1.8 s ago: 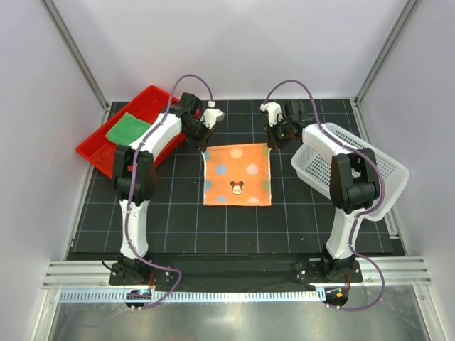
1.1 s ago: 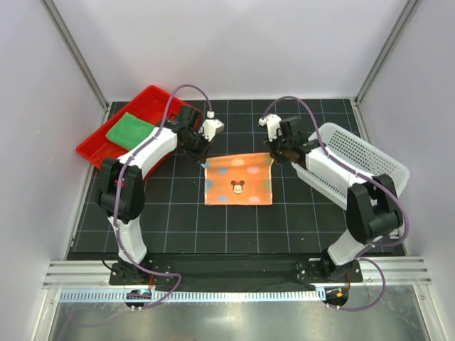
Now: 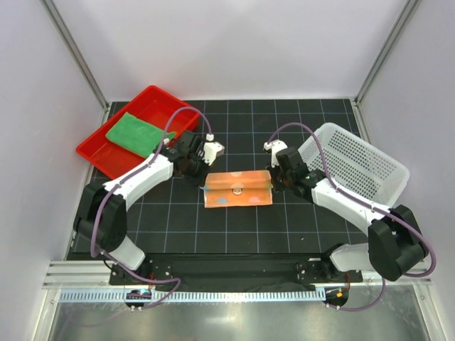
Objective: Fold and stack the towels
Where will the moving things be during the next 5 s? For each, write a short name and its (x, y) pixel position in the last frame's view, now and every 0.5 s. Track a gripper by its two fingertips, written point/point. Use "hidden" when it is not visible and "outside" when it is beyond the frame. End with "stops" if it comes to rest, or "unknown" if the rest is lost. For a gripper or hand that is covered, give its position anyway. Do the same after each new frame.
robot's left gripper: (204, 185)/(204, 185) (206, 197)/(206, 197) (205, 202)/(206, 202) (204, 205)/(209, 209) (210, 216)/(216, 217) (200, 192)/(208, 192) (202, 212)/(208, 212) (202, 204)/(210, 203) (199, 200)/(208, 198) (203, 200)/(212, 197) (208, 197)/(215, 194)
robot's right gripper: (274, 181)/(274, 181) (274, 187)/(274, 187) (274, 191)/(275, 190) (271, 196)/(276, 196) (269, 198)/(273, 198) (270, 194)/(275, 194) (267, 195)/(272, 195) (243, 194)/(246, 194) (241, 208)/(243, 208) (245, 203)/(249, 203) (265, 200)/(268, 200)

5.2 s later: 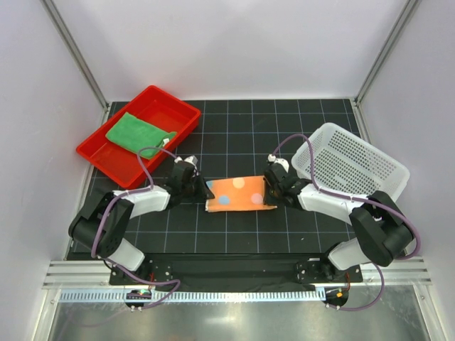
orange polka-dot towel: (238, 194) (235, 196) (226, 195) (198, 176) (175, 152) (164, 142) (153, 137) (144, 134) (138, 134) (136, 133) (133, 133)
robot's left gripper: (210, 197)/(213, 196) (207, 197)/(207, 197) (198, 190)/(198, 190) (180, 166)/(180, 166) (156, 131)/(156, 131) (144, 119)/(144, 119) (129, 114)/(129, 114) (117, 114)/(117, 114) (111, 121)/(123, 123) (134, 109)/(159, 110) (197, 161)/(216, 165)
robot's right gripper: (265, 200)/(268, 200) (262, 191)/(268, 191) (263, 190)/(271, 190) (256, 187)/(279, 186) (254, 185)/(277, 185) (253, 184)/(276, 182) (251, 182)/(274, 180) (251, 183)/(274, 180) (249, 185)/(272, 182) (249, 181)/(272, 179) (270, 163)/(295, 165)

